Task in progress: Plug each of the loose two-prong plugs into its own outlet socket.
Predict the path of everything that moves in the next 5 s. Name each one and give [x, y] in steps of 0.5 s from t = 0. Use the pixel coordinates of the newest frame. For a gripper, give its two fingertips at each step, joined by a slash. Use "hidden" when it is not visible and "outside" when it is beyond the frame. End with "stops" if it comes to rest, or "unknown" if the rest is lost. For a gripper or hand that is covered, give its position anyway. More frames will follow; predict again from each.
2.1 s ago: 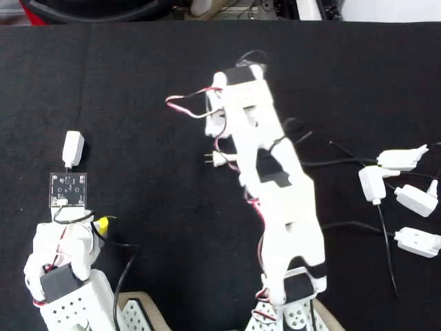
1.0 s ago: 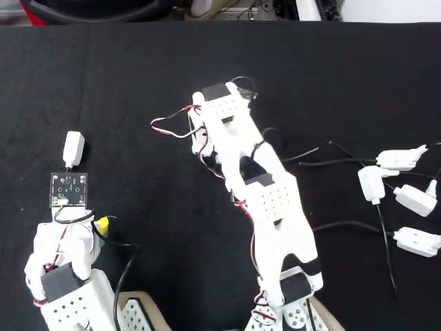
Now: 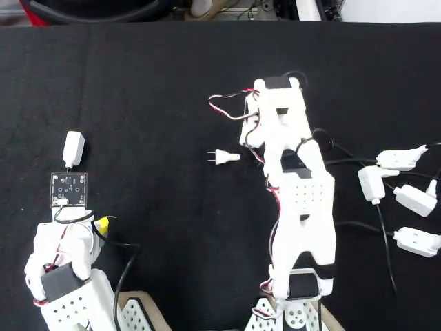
white two-prong plug with black cord: [225, 157] [226, 150] [226, 149] [226, 149] [226, 149] [225, 151] [222, 155] [231, 159] [237, 163] [239, 165] [239, 168]
right gripper: [266, 156]/[275, 152] [263, 127]/[271, 129] [255, 122]/[263, 126] [238, 136]/[247, 140] [234, 138]/[242, 142] [231, 137]/[239, 140] [229, 139]/[236, 141] [232, 143]/[240, 144] [236, 146]/[244, 145] [240, 146]/[250, 144] [240, 146]/[253, 144]

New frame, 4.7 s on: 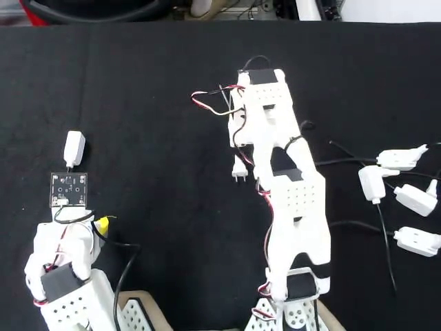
right gripper: [241, 146]/[252, 144] [239, 147]/[254, 144] [237, 147]/[256, 143] [236, 150]/[256, 145] [230, 154]/[251, 147] [236, 164]/[256, 158] [242, 180]/[262, 173] [236, 176]/[255, 168] [232, 177]/[251, 168] [234, 170]/[253, 162] [240, 175]/[259, 167]

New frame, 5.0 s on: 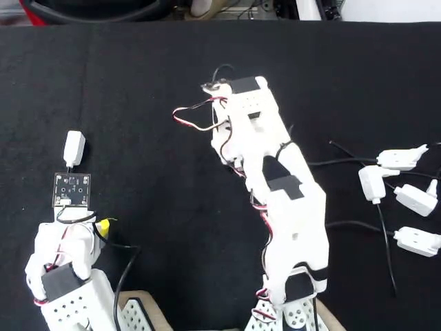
white two-prong plug with black cord: hidden hidden hidden hidden hidden hidden hidden hidden [226, 145] [229, 141] [189, 153]
left gripper: [78, 212]/[107, 220] [78, 212]/[107, 220] [78, 212]/[107, 220] [78, 212]/[107, 220] [78, 212]/[107, 220] [78, 212]/[107, 220] [78, 212]/[107, 220] [82, 210]/[111, 219] [87, 208]/[116, 218] [107, 181]/[138, 188] [124, 174]/[155, 183]
right gripper: [240, 175]/[259, 167] [241, 173]/[259, 166] [243, 173]/[258, 166] [246, 172]/[259, 166] [248, 171]/[259, 166] [248, 170]/[259, 166] [249, 170]/[258, 166] [239, 162]/[249, 158] [228, 153]/[238, 150] [223, 144]/[234, 143] [181, 154]/[195, 151]

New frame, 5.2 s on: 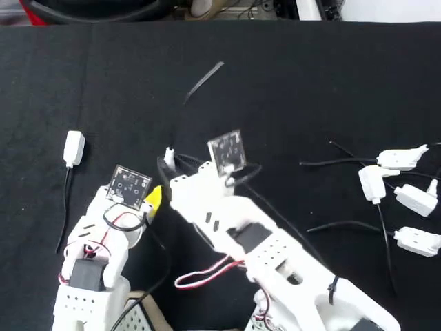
white two-prong plug with black cord: [170, 159] [156, 174] [159, 181] [161, 187] hidden hidden hidden [220, 197] stops
left gripper: [130, 175]/[161, 186] [122, 182]/[151, 195] [115, 173]/[146, 177] [116, 174]/[148, 179] [114, 179]/[145, 189] [112, 185]/[142, 198] [111, 187]/[141, 201] [111, 187]/[141, 201] [112, 189]/[141, 205] [113, 192]/[141, 212] [114, 193]/[141, 213]
right gripper: [161, 160]/[175, 157] [147, 174]/[162, 168] [149, 180]/[162, 174] [158, 187]/[168, 181] [177, 196]/[188, 188] [196, 205]/[208, 195] [207, 207]/[219, 196] [213, 203]/[225, 192] [220, 197]/[231, 190] [226, 189]/[238, 189] [230, 186]/[240, 189]

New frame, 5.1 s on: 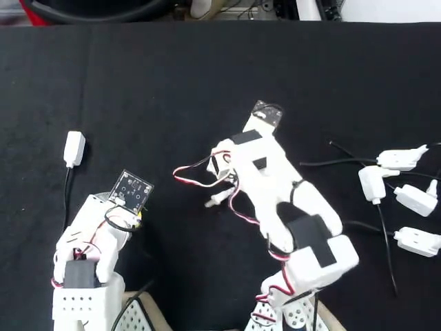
white two-prong plug with black cord: [220, 197] [216, 194] [221, 191] [225, 189] [222, 191] [221, 195] stops
right gripper: [231, 186]/[240, 189] [229, 181]/[237, 184] [223, 174]/[231, 174] [218, 170]/[227, 167] [213, 173]/[226, 168] [211, 188]/[229, 179] [215, 199]/[233, 189] [217, 201]/[233, 192] [215, 199]/[229, 191] [214, 197]/[227, 191] [213, 197]/[225, 191]

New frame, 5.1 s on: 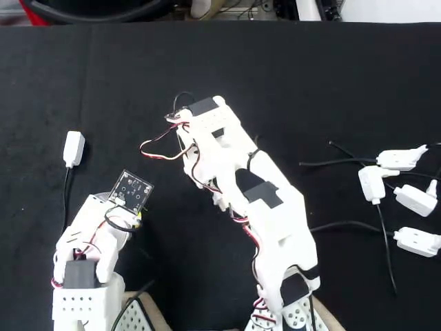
white two-prong plug with black cord: [219, 196] [219, 197] [219, 198] [223, 194] [210, 163] [188, 156] [177, 165] [174, 184] [172, 192] [169, 197] [168, 201]
left gripper: [114, 193]/[141, 213] [114, 193]/[141, 213] [114, 193]/[141, 213] [114, 193]/[141, 213] [111, 190]/[140, 204] [118, 188]/[148, 198] [133, 184]/[163, 194] [139, 181]/[169, 189] [134, 170]/[165, 174] [121, 164]/[152, 164] [123, 162]/[155, 160]
right gripper: [213, 197]/[225, 191] [213, 198]/[225, 192] [214, 199]/[225, 194] [217, 197]/[229, 192] [205, 169]/[217, 164] [184, 161]/[196, 155] [173, 168]/[188, 161] [169, 188]/[182, 181] [165, 198]/[176, 190] [164, 204]/[174, 194] [163, 208]/[172, 197]

